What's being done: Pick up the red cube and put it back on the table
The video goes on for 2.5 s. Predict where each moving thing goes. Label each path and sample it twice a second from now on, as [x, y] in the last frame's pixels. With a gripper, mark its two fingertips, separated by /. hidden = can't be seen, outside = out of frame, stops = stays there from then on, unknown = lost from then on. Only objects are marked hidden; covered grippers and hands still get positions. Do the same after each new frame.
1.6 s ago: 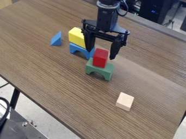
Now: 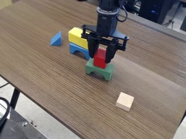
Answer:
red cube: [101, 59] [116, 63] [137, 75] [161, 98] [165, 113] [162, 113]
black robot gripper: [92, 57]/[107, 63] [107, 60]/[122, 67] [128, 71]/[143, 81] [152, 93]/[168, 107] [155, 107]/[170, 122] [147, 97]/[169, 117]

